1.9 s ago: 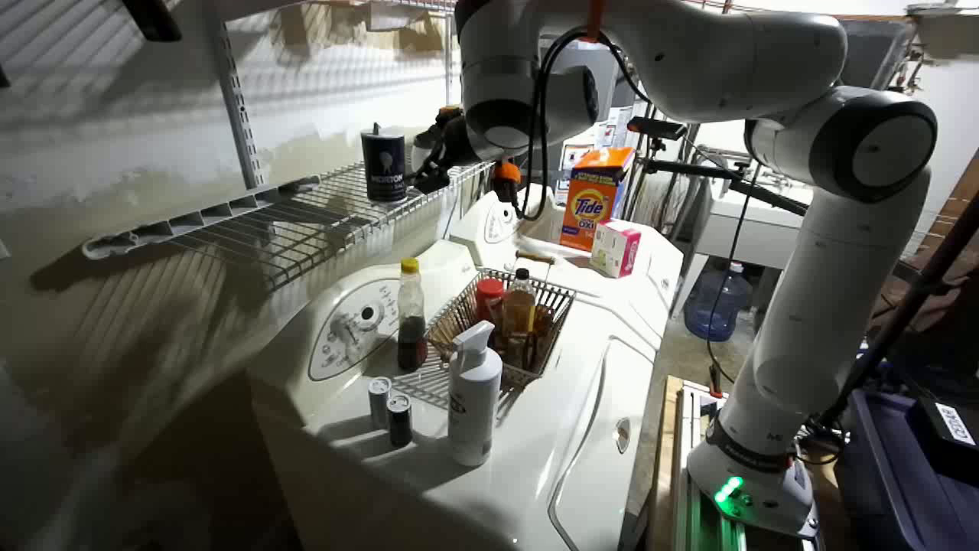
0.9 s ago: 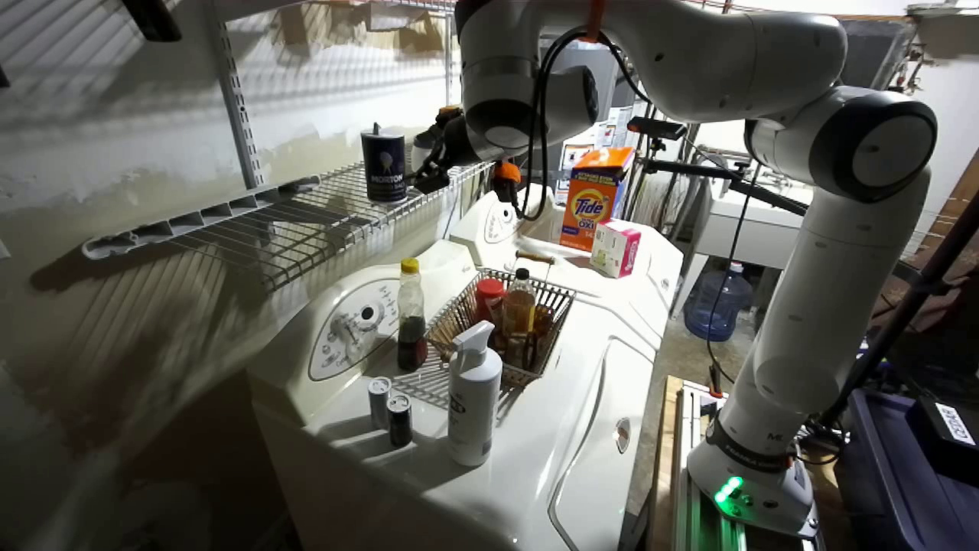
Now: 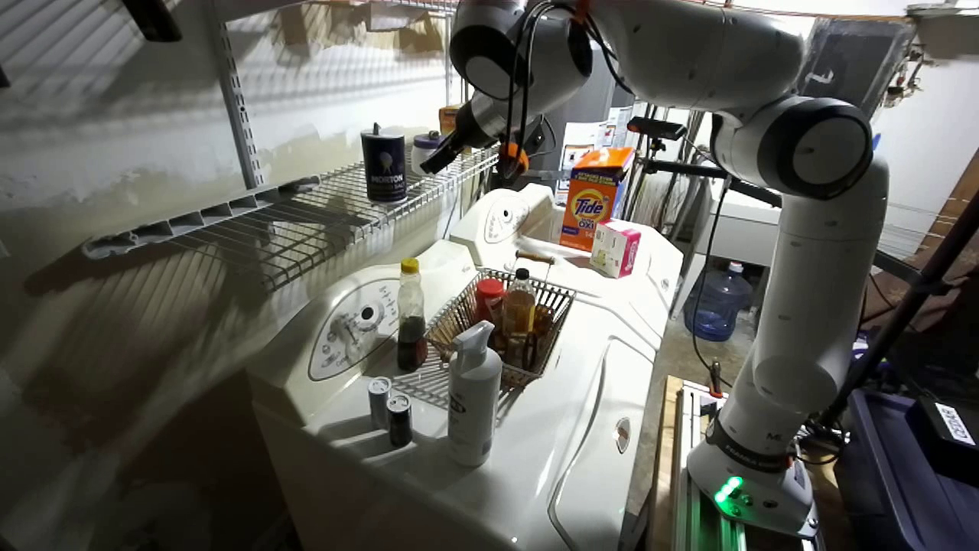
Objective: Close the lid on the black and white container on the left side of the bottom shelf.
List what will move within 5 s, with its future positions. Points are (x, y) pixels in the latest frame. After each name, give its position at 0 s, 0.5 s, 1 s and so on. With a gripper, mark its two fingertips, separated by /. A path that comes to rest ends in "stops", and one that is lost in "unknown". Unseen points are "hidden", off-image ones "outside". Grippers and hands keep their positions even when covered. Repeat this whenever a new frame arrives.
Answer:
gripper: (449, 143)/(426, 169) (443, 142)/(418, 166) (423, 127)/(397, 147) (410, 107)/(385, 130) (392, 105)/(374, 140) (397, 102)/(382, 141) (395, 103)/(383, 146) (389, 107)/(380, 152) (372, 145)/(376, 195) (379, 102)/(375, 149) (398, 112)/(383, 144)

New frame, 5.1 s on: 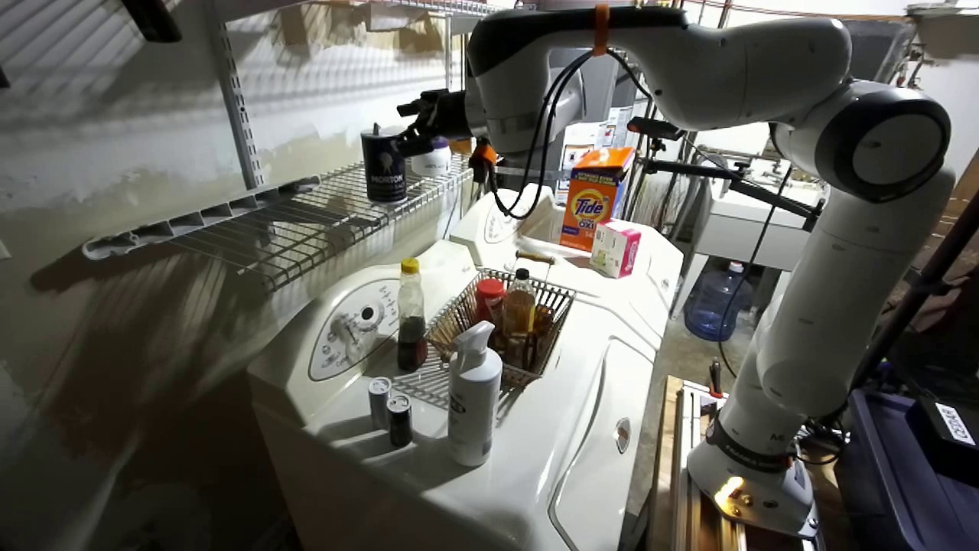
gripper: (398, 113)/(382, 143) (388, 101)/(374, 119) (380, 102)/(377, 106) (363, 85)/(363, 85) (353, 92)/(353, 92) (355, 104)/(355, 104) (364, 107)/(364, 107) (372, 117)/(372, 118) stops

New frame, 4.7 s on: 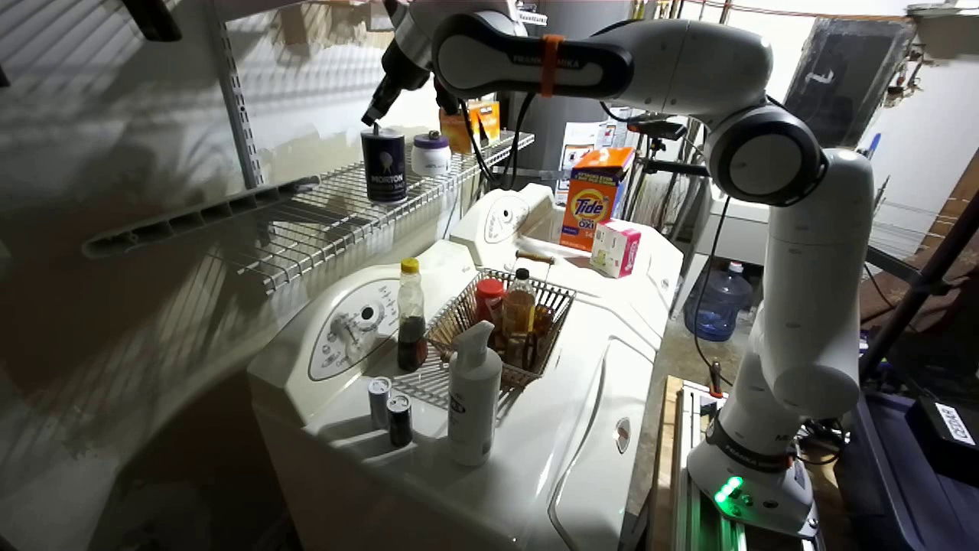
gripper: (367, 122)/(367, 122) (370, 121)/(370, 121) (374, 119)/(373, 120) (373, 115)/(372, 116) (372, 112)/(372, 112) (373, 119)/(373, 119) (376, 123)/(376, 123) (380, 129)/(380, 129) (381, 125)/(379, 129) (390, 96)/(382, 115) (407, 78)/(392, 100)

